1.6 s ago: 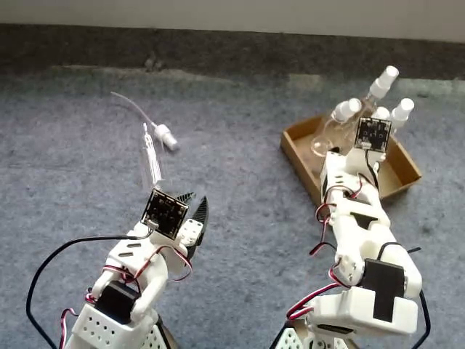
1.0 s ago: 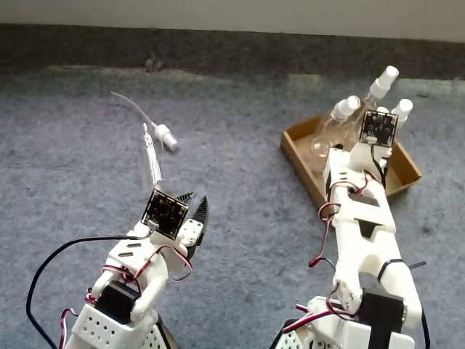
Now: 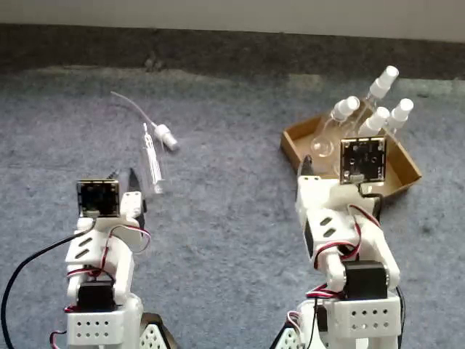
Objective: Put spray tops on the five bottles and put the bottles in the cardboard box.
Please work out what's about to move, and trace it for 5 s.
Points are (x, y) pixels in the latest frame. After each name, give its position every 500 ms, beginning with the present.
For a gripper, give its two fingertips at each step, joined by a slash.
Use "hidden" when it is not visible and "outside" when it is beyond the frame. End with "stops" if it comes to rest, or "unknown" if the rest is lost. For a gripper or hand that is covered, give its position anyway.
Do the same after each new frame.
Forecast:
clear plastic bottle: (153, 160) (153, 160) (153, 160) (153, 160) (153, 160) hidden (146, 161) (139, 164) (129, 127) (197, 100) (220, 147)
left gripper: (117, 170)/(132, 168) (107, 170)/(121, 168) (97, 170)/(110, 167) (86, 170)/(100, 167) stops
right gripper: (308, 155)/(371, 161) (282, 147)/(340, 146) (257, 139)/(310, 131) (231, 131)/(280, 116) (166, 161)/(205, 145) (142, 174)/(179, 159) (140, 186)/(172, 173) (139, 188)/(160, 177) (136, 160)/(158, 145) (201, 138)/(227, 124) (228, 183)/(251, 166)

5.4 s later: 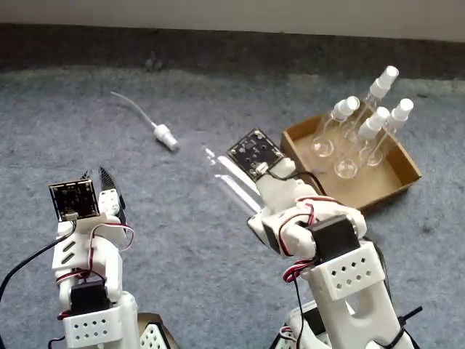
clear plastic bottle: (239, 185) (254, 226) (255, 234) (263, 223) stops
left gripper: (88, 170)/(101, 167) (88, 170)/(101, 167) (88, 170)/(101, 167) (89, 170)/(102, 167) (94, 169)/(107, 166) (109, 164)/(123, 164) (93, 159)/(108, 160) (108, 149)/(124, 153) (122, 147)/(141, 151) (137, 146)/(160, 147) (148, 147)/(176, 143)
right gripper: (250, 218)/(270, 199) (265, 253)/(282, 235) (267, 260)/(282, 240) (270, 254)/(310, 221) (273, 219)/(319, 191) (251, 203)/(297, 179) (248, 203)/(292, 185) (251, 208)/(294, 190) stops

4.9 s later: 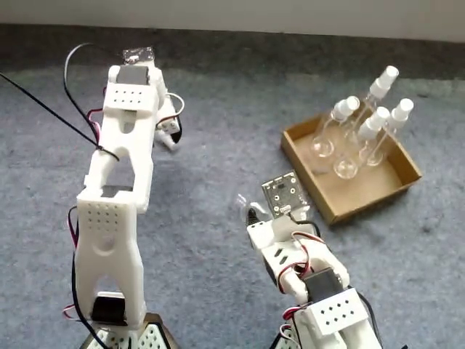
white spray top with tube: (154, 127) (158, 126) (161, 126) hidden (155, 95) (164, 124) (174, 191) (159, 190) (160, 209) stops
left gripper: (147, 147)/(177, 142) (155, 147)/(176, 144) (163, 148)/(175, 145) (159, 136)/(172, 133) (147, 119)/(161, 117) (142, 147)/(150, 159) (144, 193)/(145, 206) (136, 195)/(138, 209) (134, 207)/(140, 225) (117, 193)/(141, 205) (116, 210)/(146, 208)

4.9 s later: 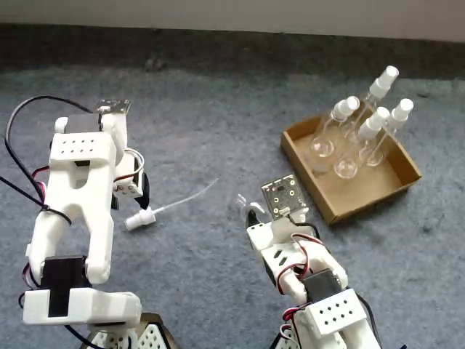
white spray top with tube: (160, 209) (161, 208) (162, 207) (161, 213) (157, 227) (158, 227) (163, 231) (164, 233) (150, 218) (141, 216) (141, 217)
left gripper: (116, 209)/(145, 209) (120, 214)/(147, 205) (124, 218)/(148, 201) (126, 219)/(146, 200) (127, 217)/(139, 204) (128, 216)/(140, 204) (134, 222)/(161, 199) (137, 224)/(155, 208) (137, 202)/(152, 198) (136, 196)/(154, 196) (134, 190)/(163, 195)

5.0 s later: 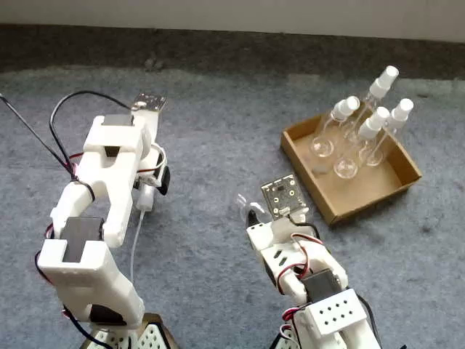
clear plastic bottle: (263, 223) (263, 223) (263, 223) (263, 223) (263, 223) (263, 223) (263, 223) (264, 229) (265, 239) (259, 222) (258, 186)
left gripper: (134, 190)/(163, 195) (131, 205)/(160, 210) (134, 204)/(157, 209) (135, 200)/(154, 204) (131, 196)/(150, 200) (128, 196)/(146, 198) (127, 197)/(146, 198) (127, 198)/(146, 198) (127, 198)/(146, 198) (127, 198)/(146, 198) (127, 190)/(146, 190)
right gripper: (251, 210)/(294, 193) (251, 210)/(294, 193) (251, 210)/(294, 193) (253, 216)/(294, 196) (259, 222)/(299, 200) (263, 230)/(300, 202) (254, 235)/(280, 202) (252, 241)/(269, 210) (255, 249)/(266, 222) (249, 230)/(263, 209) (248, 199)/(269, 181)

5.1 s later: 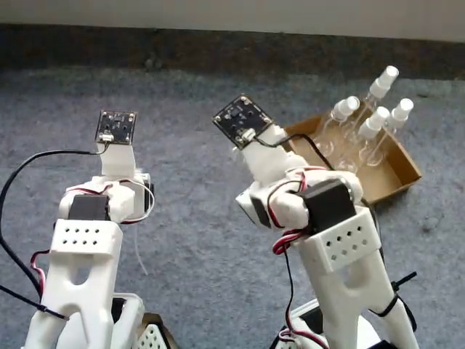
clear plastic bottle: (259, 180) hidden (248, 188) (244, 188) (239, 194) (241, 191) (232, 195) (226, 198) stops
white spray top with tube: (135, 210) (134, 203) (126, 162) (123, 135) (142, 119) (148, 112) (177, 108) (203, 111) (207, 119) (207, 129) (210, 137)
left gripper: (127, 188)/(146, 188) (126, 180)/(146, 180) (111, 147)/(134, 145) (102, 125)/(130, 122) (119, 112)/(153, 107) (123, 103)/(160, 98) (157, 92)/(191, 93) (189, 91)/(220, 99) (192, 99)/(224, 110) (193, 109)/(223, 121) (195, 118)/(225, 129)
right gripper: (248, 193)/(271, 177) (238, 197)/(270, 179) (234, 197)/(268, 179) (230, 194)/(263, 178) (225, 200)/(255, 183) (226, 196)/(257, 179) (217, 201)/(247, 179) (211, 204)/(239, 180) stops

